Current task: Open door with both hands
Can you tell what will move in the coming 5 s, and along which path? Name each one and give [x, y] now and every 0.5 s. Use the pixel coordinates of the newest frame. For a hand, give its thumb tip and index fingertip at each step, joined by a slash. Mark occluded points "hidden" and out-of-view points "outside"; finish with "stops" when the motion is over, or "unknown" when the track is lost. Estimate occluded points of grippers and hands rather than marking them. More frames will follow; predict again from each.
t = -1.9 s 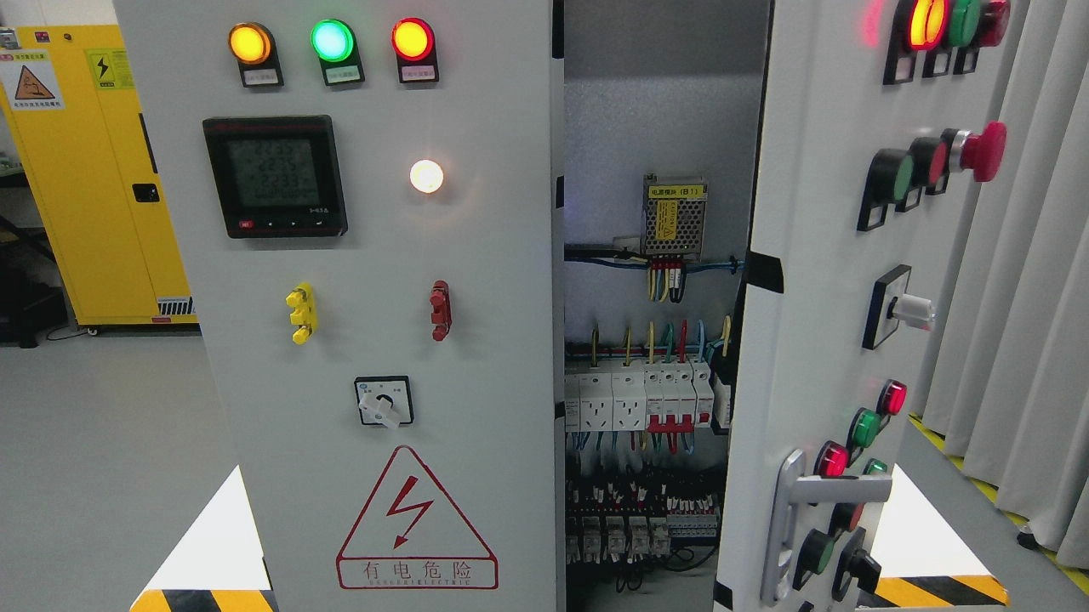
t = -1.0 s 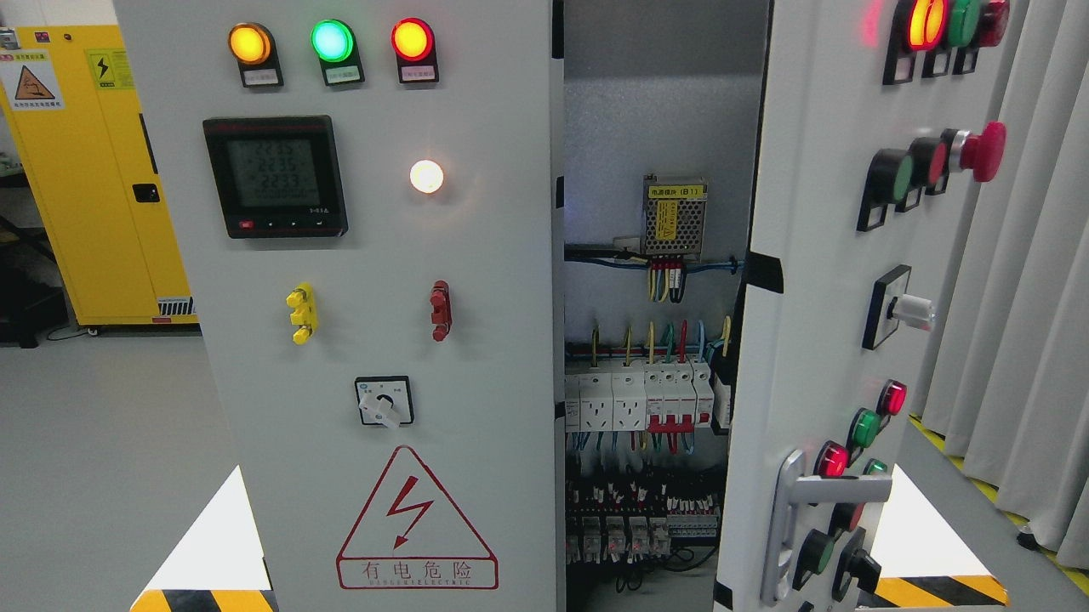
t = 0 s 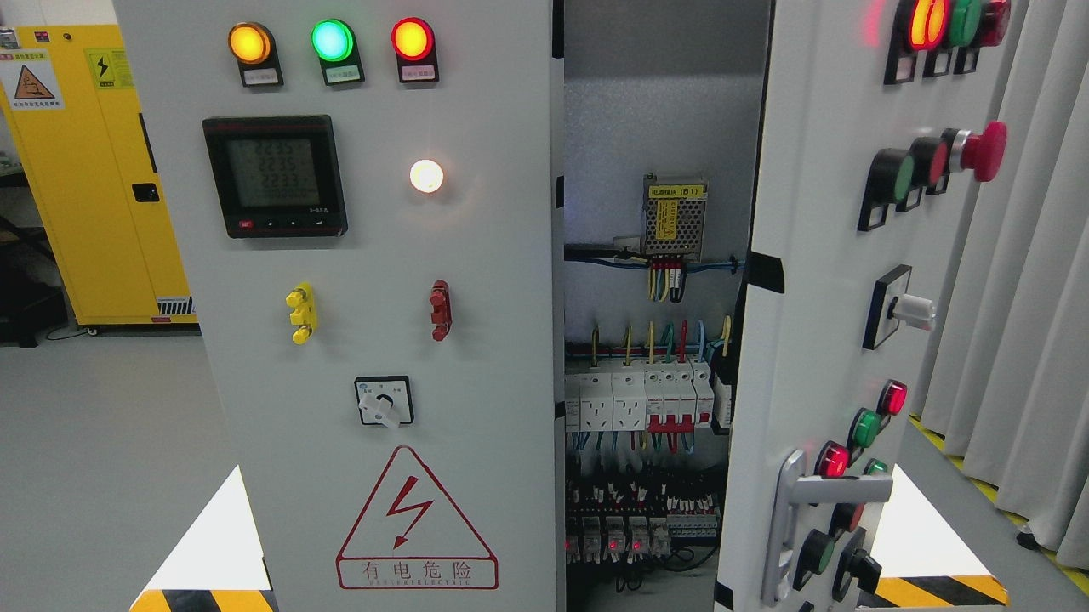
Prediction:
grey cabinet door with handle and push buttons: [861, 303] [861, 303] [861, 303] [861, 303] [861, 303] [861, 303] [861, 303] [881, 305] [929, 306] [963, 306] [980, 306]
left robot hand: outside outside [192, 534]/[369, 535] [204, 352]/[413, 376] [350, 293]/[541, 335] [495, 235]/[669, 294] [619, 202]/[775, 270] [690, 205]/[834, 276] [753, 199]/[904, 281] [818, 194]/[972, 281] [883, 190]/[1030, 279]

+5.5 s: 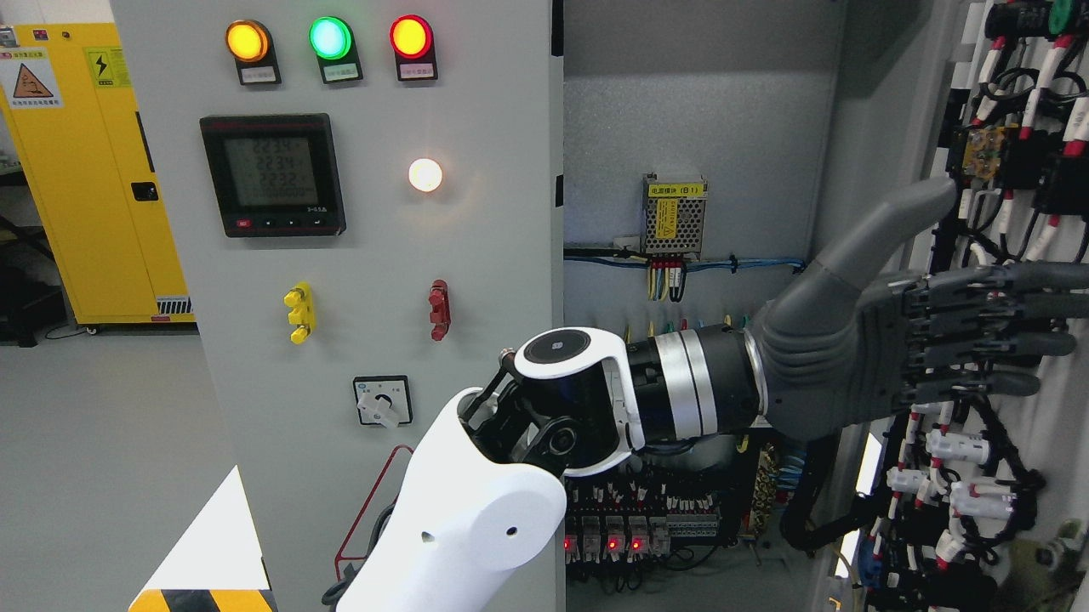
left robot hand: [949, 187]/[1087, 277] [1036, 172]/[1087, 262] [1082, 188]/[1087, 286] [1011, 227]/[1047, 316] [913, 271]/[995, 345] [816, 314]/[943, 374] outside outside outside outside outside

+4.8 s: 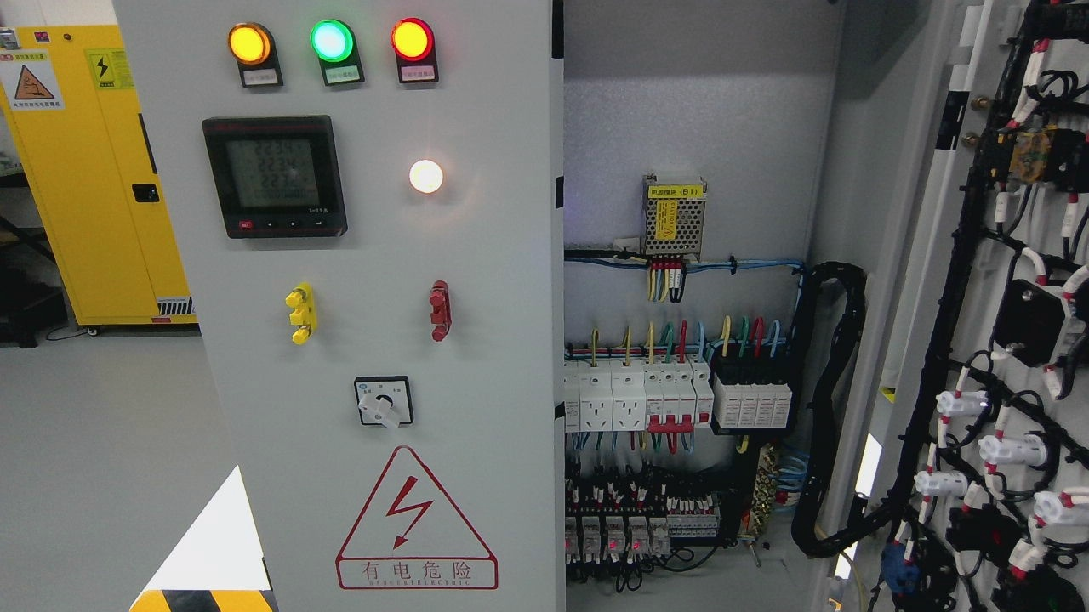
right robot hand: outside outside outside outside [735, 610]/[653, 580] [721, 566]/[641, 503] [698, 473]/[627, 398] [682, 399]/[620, 335] [667, 356]/[615, 304] [650, 331]/[607, 293] [633, 306]/[599, 282]

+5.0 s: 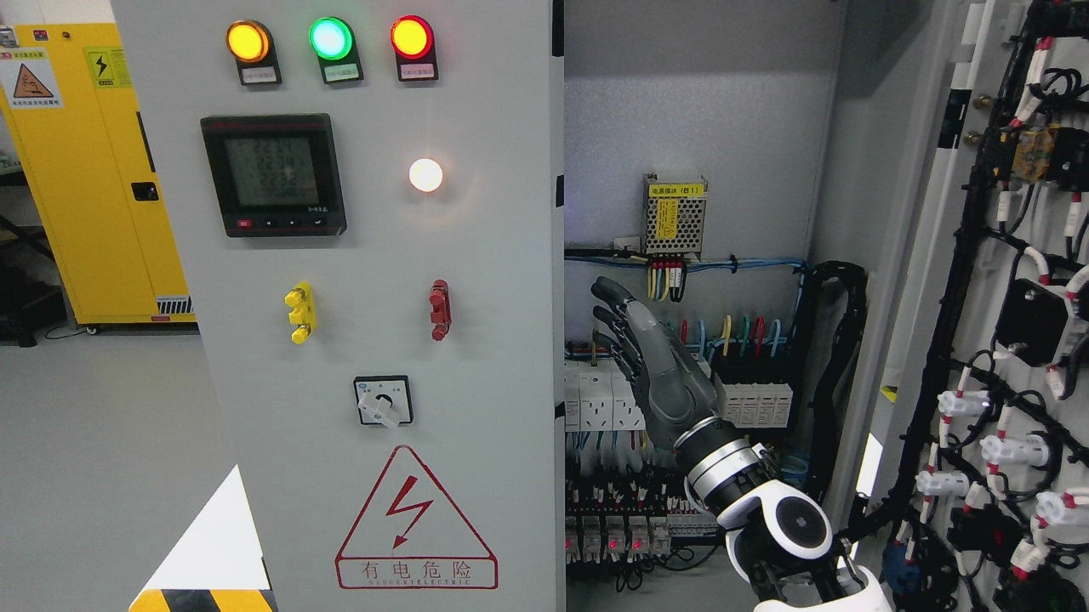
right robot hand: [633, 306]/[599, 282] [625, 303]/[590, 280] [617, 304]/[579, 282] [611, 302]/[568, 283] [607, 301]/[556, 282] [608, 300]/[551, 282] [606, 299]/[545, 283] [604, 299]/[541, 284] [602, 299]/[536, 286] [599, 301]/[531, 288] [595, 303]/[526, 290]

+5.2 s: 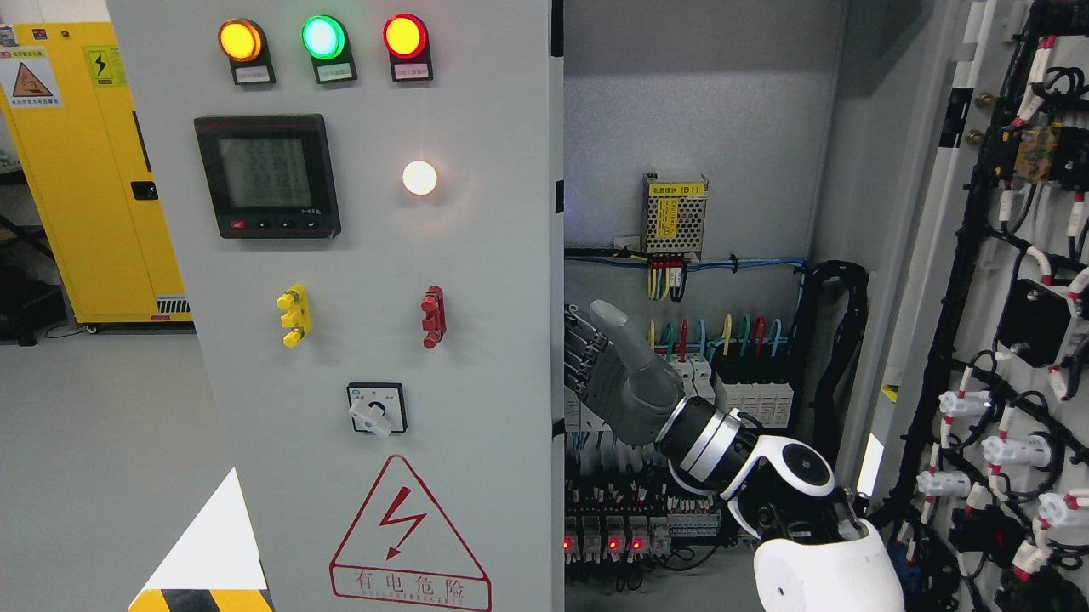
grey cabinet door with meter and warning sign: [361, 299] [296, 309] [99, 326] [87, 324] stops
right robot hand: [594, 304]/[524, 291] [602, 303]/[522, 289] [604, 333]/[517, 316] [538, 402]/[451, 388] [454, 483]/[366, 466] outside outside outside outside outside outside

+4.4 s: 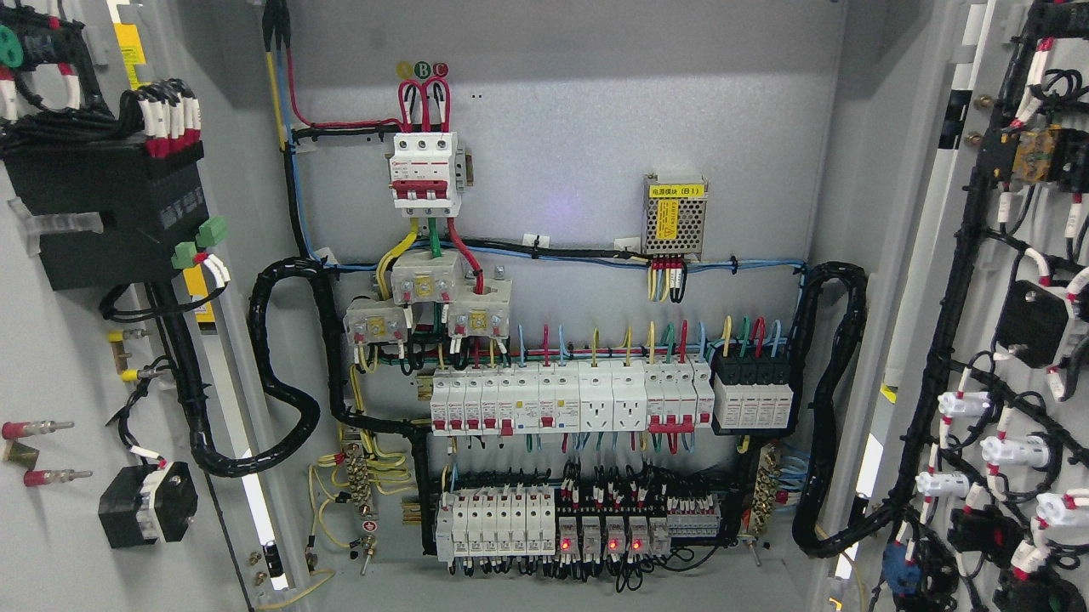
right robot hand: outside outside outside outside outside outside [970, 610]/[892, 561] [1020, 610]/[947, 563] [1046, 610]/[976, 573] outside outside

